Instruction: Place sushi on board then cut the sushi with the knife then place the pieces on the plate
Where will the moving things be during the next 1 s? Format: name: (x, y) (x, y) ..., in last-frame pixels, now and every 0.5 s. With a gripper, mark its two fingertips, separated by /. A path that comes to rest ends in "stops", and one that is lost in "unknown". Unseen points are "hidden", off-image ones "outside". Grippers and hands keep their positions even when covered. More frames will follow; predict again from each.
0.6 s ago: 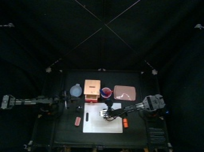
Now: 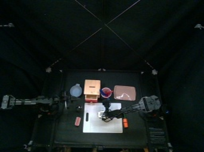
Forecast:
right gripper: (101, 116)/(107, 115) (112, 115)/(120, 108) (123, 102)/(125, 92)

